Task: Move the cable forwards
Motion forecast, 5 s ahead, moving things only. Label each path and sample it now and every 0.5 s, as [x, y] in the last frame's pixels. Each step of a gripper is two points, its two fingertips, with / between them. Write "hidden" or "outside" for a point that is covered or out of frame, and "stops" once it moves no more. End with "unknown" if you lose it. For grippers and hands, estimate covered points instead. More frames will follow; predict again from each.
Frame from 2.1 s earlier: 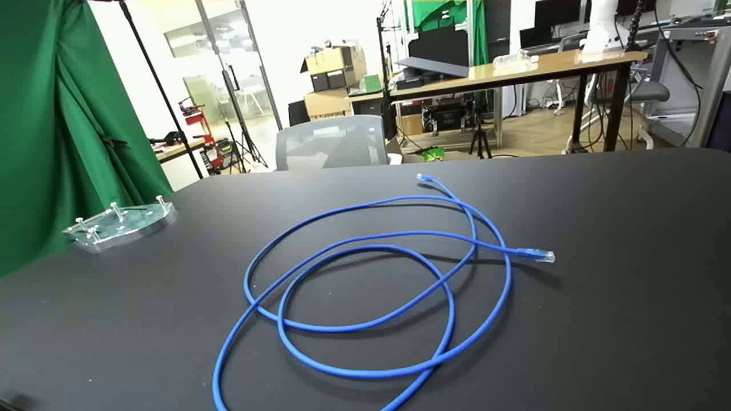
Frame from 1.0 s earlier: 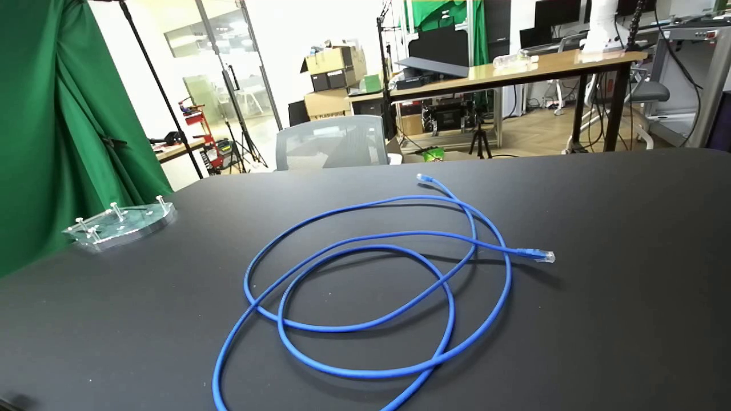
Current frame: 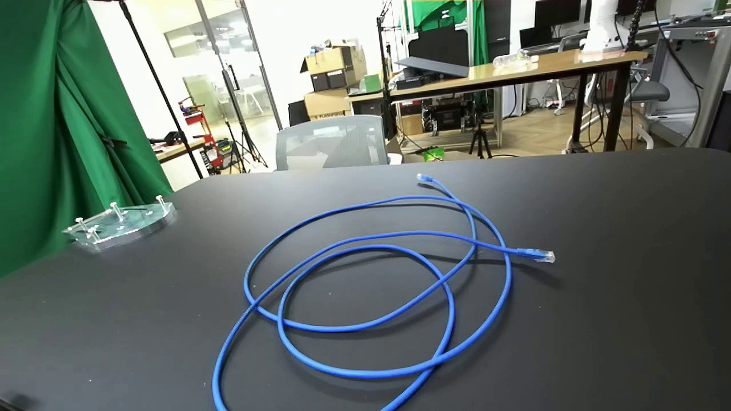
gripper: outside outside [484, 37]/[400, 67] [475, 52]/[399, 78] [473, 70]/[410, 91] [465, 78]/[409, 91] [460, 86]/[407, 100] [473, 128]/[425, 142] [472, 161]/[427, 172] [465, 179]/[429, 186] [452, 188]/[439, 191]

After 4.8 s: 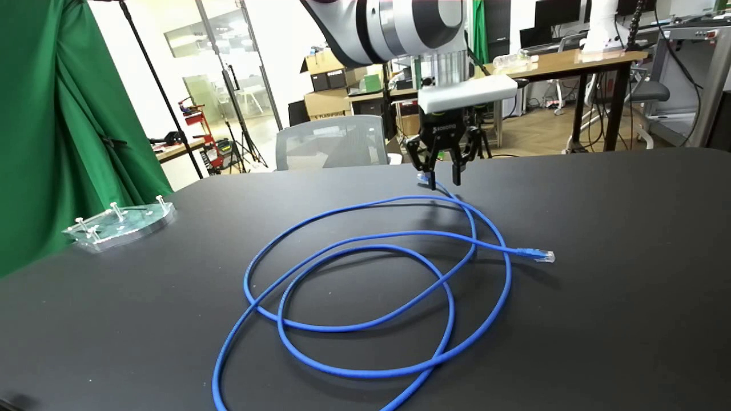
blue ethernet cable: [377, 288] [377, 288] [377, 288] [377, 288] [377, 288] [377, 285] [379, 280] [383, 279] [409, 302] [408, 319] [408, 334]
gripper: [457, 185]/[434, 190] [447, 191]/[446, 191] [450, 190]/[447, 191] [459, 189]/[434, 194] [451, 191]/[443, 193] [449, 186]/[447, 186] [443, 160]/[440, 160] [427, 143]/[424, 143] [418, 177]/[415, 176] [400, 205]/[395, 203] [387, 211]/[359, 202]

